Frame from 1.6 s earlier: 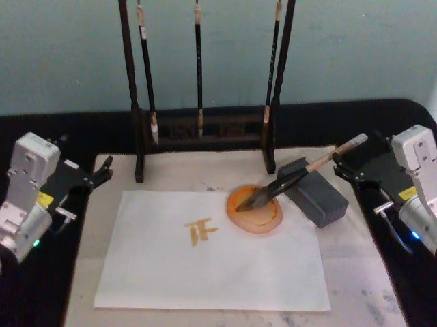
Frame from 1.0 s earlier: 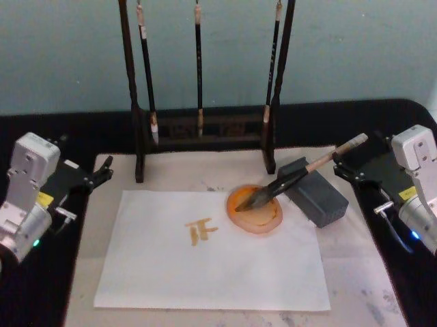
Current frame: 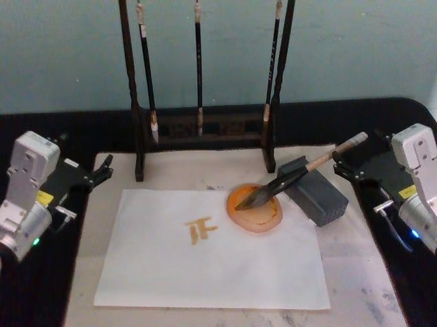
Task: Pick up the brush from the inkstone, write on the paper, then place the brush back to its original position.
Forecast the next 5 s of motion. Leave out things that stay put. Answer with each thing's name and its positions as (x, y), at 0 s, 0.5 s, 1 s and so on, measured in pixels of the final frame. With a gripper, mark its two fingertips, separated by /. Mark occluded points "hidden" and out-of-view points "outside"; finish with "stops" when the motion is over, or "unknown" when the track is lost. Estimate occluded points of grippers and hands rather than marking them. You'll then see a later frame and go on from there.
robot's right gripper: (335, 152)/(374, 129) (335, 152)/(374, 129) (334, 150)/(374, 129) (338, 144)/(373, 144) (336, 144)/(362, 159) (331, 139)/(353, 159) (329, 132)/(348, 154) (324, 130)/(341, 153) (321, 133)/(338, 157) (320, 134)/(337, 157) (323, 138)/(334, 152)

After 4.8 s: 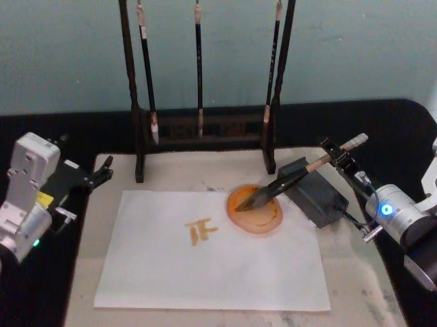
large calligraphy brush: (298, 174) (298, 174) (298, 174) (298, 171) (299, 151) (292, 133) (264, 134) (233, 156) (211, 175) (205, 185) (203, 188)
robot's right gripper: (321, 135)/(336, 155) (326, 141)/(332, 150) (328, 144)/(331, 148) (328, 140)/(331, 145) (327, 118)/(330, 122) (312, 89)/(317, 90) (270, 92)/(275, 90) (228, 111)/(232, 107) (202, 139)/(206, 134) (197, 148)/(201, 142) (195, 151)/(199, 146)

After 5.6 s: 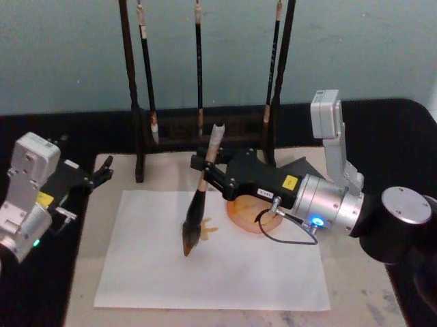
large calligraphy brush: (201, 191) (203, 191) (210, 188) (217, 187) (224, 185) (231, 183) (235, 177) (246, 156) (274, 126) (299, 129) (309, 144)
robot's right gripper: (193, 154)/(197, 148) (196, 155)/(200, 149) (202, 153)/(206, 147) (209, 153)/(213, 148) (216, 151)/(221, 145) (224, 149)/(228, 144) (229, 145)/(233, 140) (239, 120)/(244, 115) (283, 80)/(289, 77) (320, 88)/(324, 89) (333, 107)/(336, 109)

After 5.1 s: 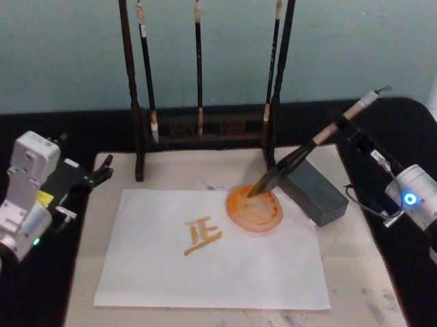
large calligraphy brush: (310, 147) (308, 153) (306, 160) (304, 162) (303, 164) (302, 165) (301, 166) (300, 168) (299, 171) stops
robot's right gripper: (334, 109)/(337, 111) (335, 119)/(338, 122) (332, 126)/(334, 129) (331, 129)/(333, 133) (330, 132)/(332, 135) (328, 133)/(331, 137) (328, 132)/(331, 136) (323, 127)/(333, 140) (322, 124)/(335, 143) (323, 126)/(336, 145) (336, 135)/(349, 155)

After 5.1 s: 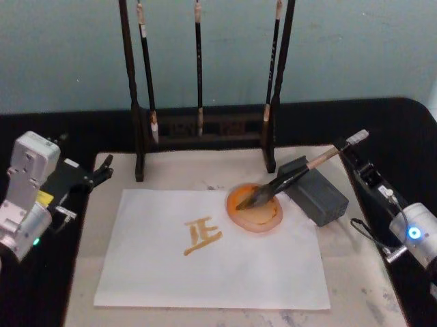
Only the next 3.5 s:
robot's right gripper: (339, 139)/(352, 159) (335, 141)/(359, 152) (309, 143)/(347, 133) (299, 153)/(338, 134) stops

